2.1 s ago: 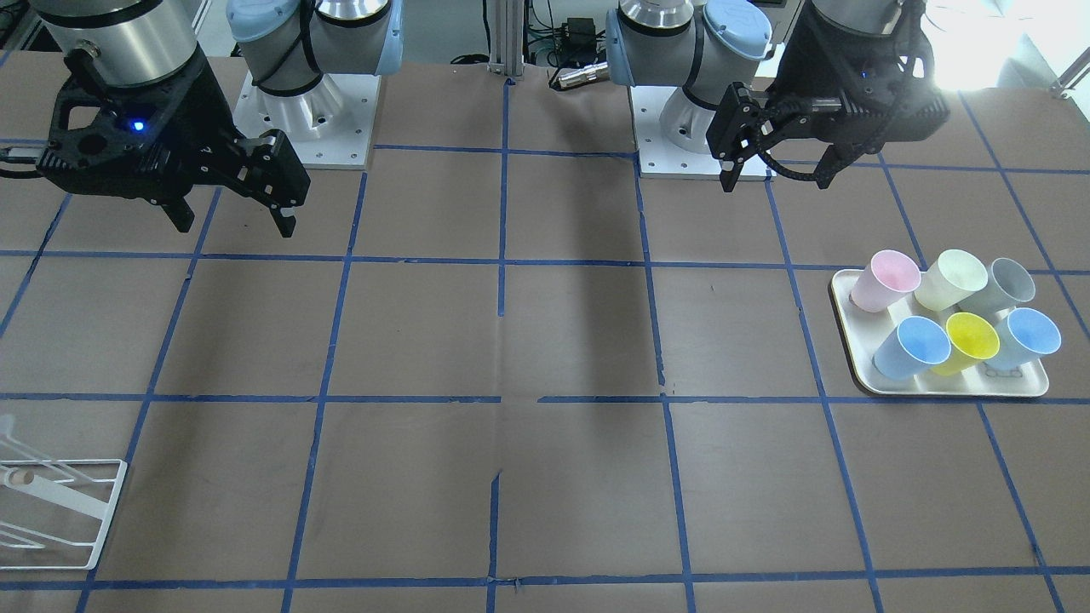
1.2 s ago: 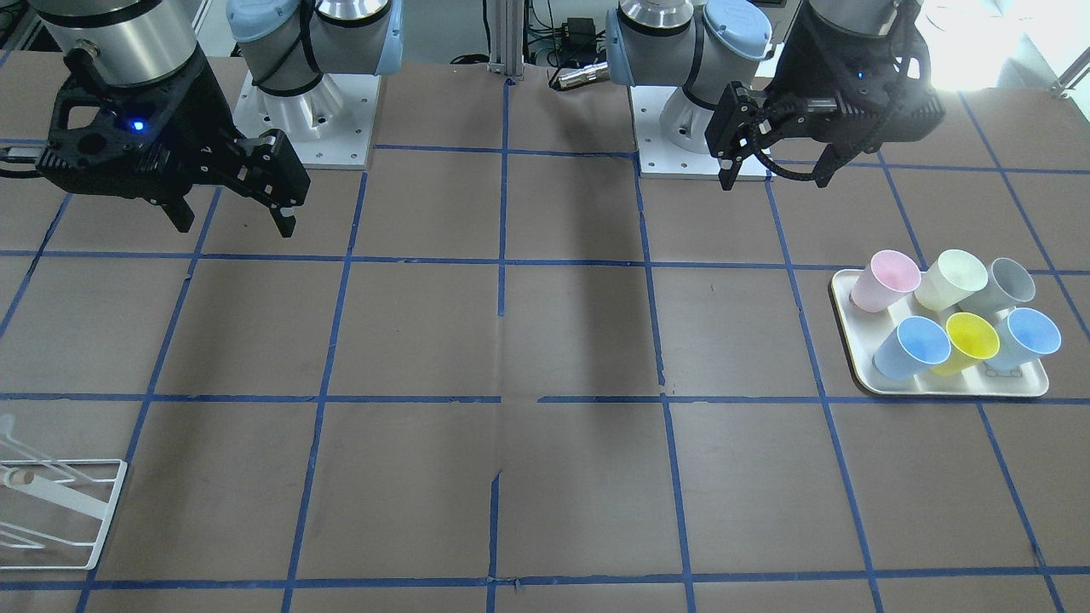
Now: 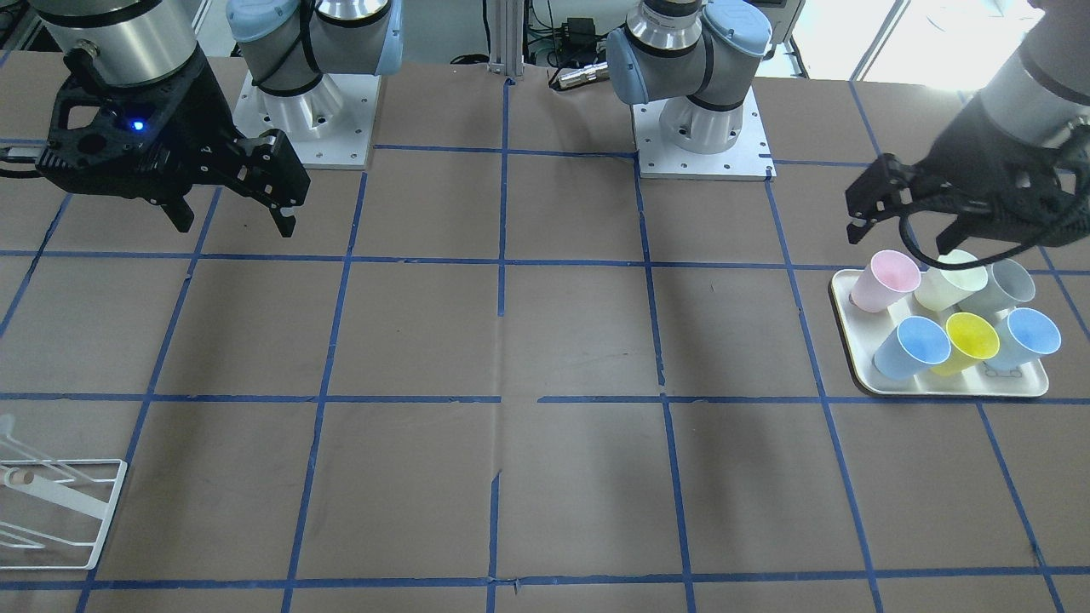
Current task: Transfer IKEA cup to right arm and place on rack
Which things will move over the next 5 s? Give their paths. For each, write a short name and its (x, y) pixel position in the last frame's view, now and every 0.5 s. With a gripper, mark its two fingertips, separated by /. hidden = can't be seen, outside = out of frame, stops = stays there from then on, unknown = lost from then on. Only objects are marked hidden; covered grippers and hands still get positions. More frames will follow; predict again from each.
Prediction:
light blue cup: (911, 349) (911, 349) (911, 349) (911, 349) (911, 349) (911, 349) (911, 350) (909, 346) (902, 335) (833, 304) (693, 251)
robot's left gripper: (934, 250)/(852, 240) (1015, 327)/(939, 306) (1023, 358)/(958, 333) (1011, 369)/(950, 338) (993, 375)/(934, 345) (970, 374)/(916, 345) (953, 369)/(925, 355) (940, 362)/(938, 362) (960, 360)/(959, 359) (877, 311)/(876, 310) (724, 268)/(723, 267)

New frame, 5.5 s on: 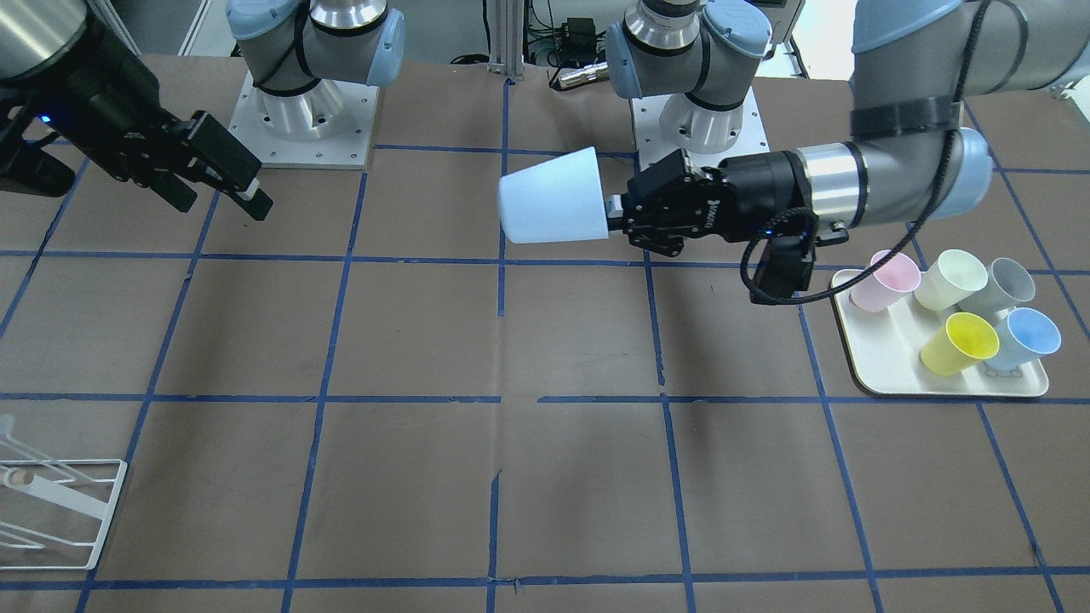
light blue cup: (554, 198) (470, 154) (393, 114) (388, 110) (383, 106) (381, 104) (384, 105) (386, 106) (384, 107) (383, 103) (382, 98)
robot's left gripper: (576, 223)/(576, 221) (478, 167)/(478, 165) (415, 147)/(415, 146) (407, 145)/(407, 143) (405, 140)/(405, 138) stops
robot's right gripper: (262, 211)/(194, 203) (184, 186)/(165, 186) (198, 133)/(222, 136) (226, 72)/(258, 73) (257, 77)/(286, 47) (276, 127)/(301, 82) (312, 151)/(331, 101) (351, 143)/(360, 95) (347, 144)/(357, 96) (339, 140)/(350, 93) (339, 134)/(347, 89)

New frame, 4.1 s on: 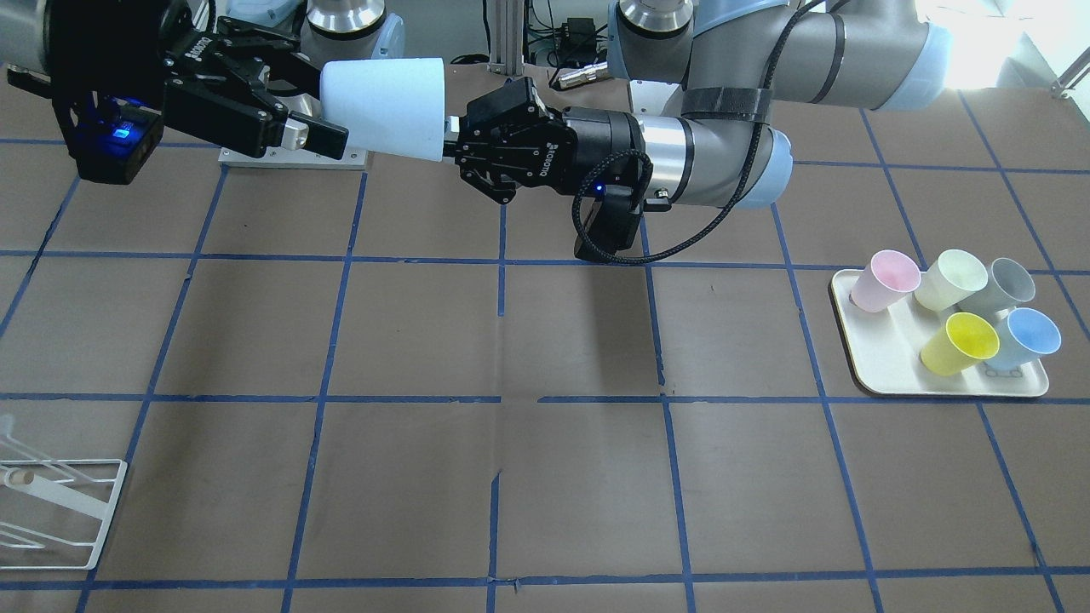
light blue cup: (383, 107) (382, 102) (382, 97) (383, 97) (385, 97) (384, 98) (383, 99) (324, 143) (262, 189) (199, 230) (133, 266)
robot's left gripper: (404, 138)/(404, 136) (404, 136)/(404, 135) (405, 132)/(405, 130) (406, 130)/(406, 129) (406, 132)/(406, 130) (406, 130)/(406, 127) (410, 146)/(412, 104) (490, 181)/(490, 132) (607, 251)/(582, 214) (729, 322)/(672, 307) (787, 271)/(703, 260)
robot's right gripper: (345, 143)/(355, 95) (339, 139)/(349, 93) (339, 132)/(347, 87) (341, 129)/(347, 86) (353, 122)/(356, 92) (351, 123)/(354, 93) (350, 124)/(354, 94) (314, 143)/(321, 113) (231, 204)/(231, 177) (190, 224)/(160, 203) (133, 254)/(82, 237)

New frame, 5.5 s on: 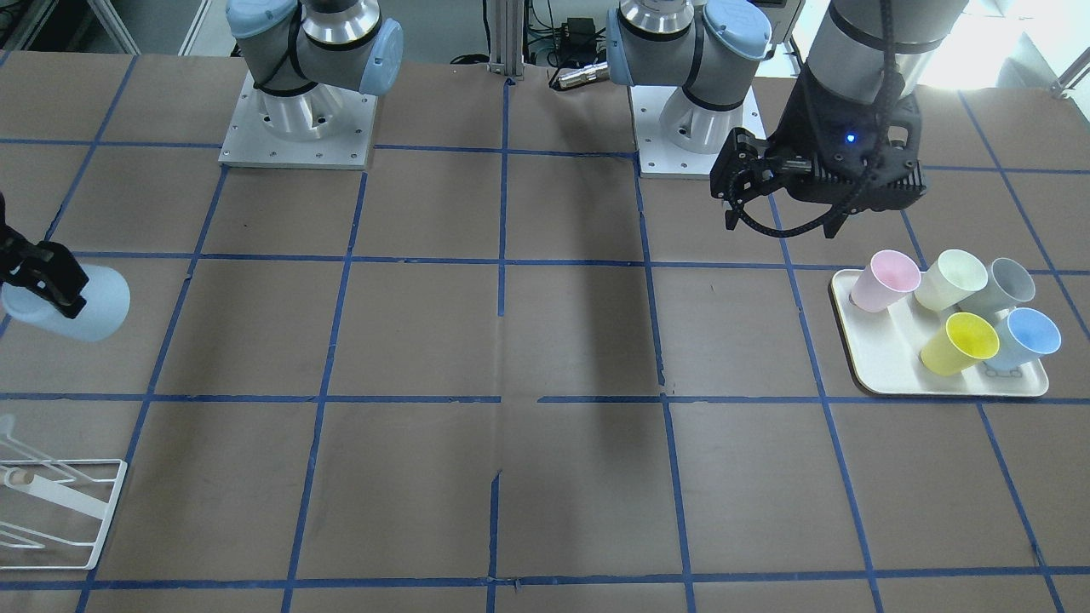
light blue cup: (68, 301) (29, 358) (4, 401) (5, 418) (12, 425) (22, 431) (34, 434) stops
robot's right gripper: (74, 303)/(15, 286) outside outside outside outside outside (10, 429)/outside (11, 357)/outside (49, 241)/outside (111, 204)/(18, 196) (269, 173)/(177, 180)

